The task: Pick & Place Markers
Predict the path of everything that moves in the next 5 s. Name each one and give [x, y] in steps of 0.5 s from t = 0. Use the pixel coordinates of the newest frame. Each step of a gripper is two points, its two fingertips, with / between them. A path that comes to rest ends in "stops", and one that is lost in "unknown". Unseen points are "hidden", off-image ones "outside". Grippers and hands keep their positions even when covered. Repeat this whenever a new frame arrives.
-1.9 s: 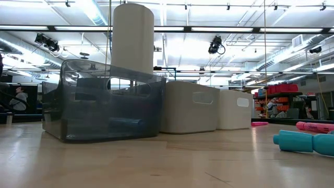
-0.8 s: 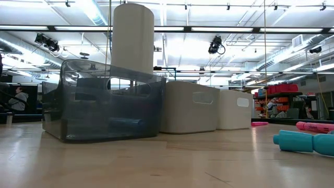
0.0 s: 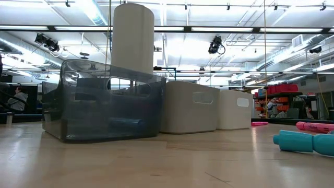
purple marker: hidden hidden [222, 7] [230, 30] [218, 60] [208, 77] hidden hidden hidden hidden hidden
robot's right gripper: outside outside [211, 9]/[211, 10] [216, 32]/[217, 33] [205, 63]/[205, 63] [196, 83]/[197, 83] [196, 97]/[196, 97] [196, 107]/[197, 107] [200, 116]/[201, 116] [195, 116]/[197, 116] [196, 110]/[198, 110]

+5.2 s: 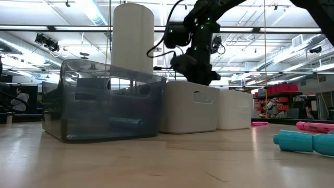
robot's left gripper: outside outside outside outside outside [83, 6]/[84, 4] [77, 17]/[79, 16] [83, 30]/[84, 29] [74, 44]/[76, 43] [60, 60]/[61, 58] [71, 63]/[72, 62]
robot's right gripper: [194, 100]/[197, 100] [177, 65]/[179, 67] [163, 7]/[164, 11] outside outside outside outside outside stops

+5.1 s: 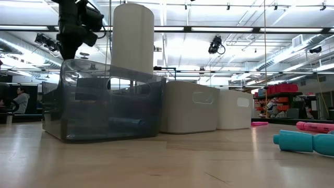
green marker: hidden hidden hidden hidden hidden hidden hidden [56, 121] [51, 107] [52, 89] [81, 58]
robot's left gripper: [70, 66]/[71, 65] [65, 89]/[66, 88] [67, 102]/[68, 102] [62, 111]/[62, 111] [70, 114]/[71, 114] [66, 118]/[66, 119] [68, 122]/[68, 122] [66, 122]/[66, 122] [58, 107]/[58, 107] [64, 92]/[64, 92] [91, 59]/[91, 58]

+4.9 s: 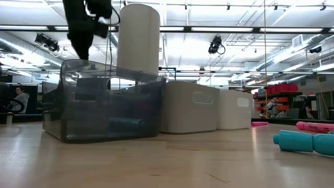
green marker: [78, 64] [91, 36] [103, 7] hidden hidden hidden hidden hidden hidden hidden hidden
robot's left gripper: [87, 66]/[87, 65] [99, 37]/[99, 37] [112, 1]/outside outside outside outside outside outside outside outside outside

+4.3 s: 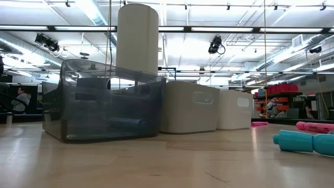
green marker: hidden hidden hidden [225, 35] [217, 58] [210, 71] hidden hidden hidden hidden hidden
robot's right gripper: outside outside [218, 3]/[219, 4] [227, 39]/[227, 40] [218, 63]/[218, 63] [210, 81]/[210, 81] [212, 105]/[213, 105] [214, 124]/[215, 124] [212, 121]/[215, 121] [205, 102]/[209, 104] [180, 64]/[185, 68]

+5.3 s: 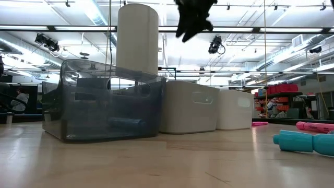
robot's right gripper: [177, 37]/[183, 41] [185, 20]/[190, 24] [190, 9]/[194, 14] [190, 12]/[194, 16] [193, 38]/[201, 42] [192, 52]/[199, 54] [192, 69]/[200, 72] [190, 84]/[198, 86] [189, 100]/[197, 102] [190, 115]/[198, 115] [188, 118]/[197, 119]

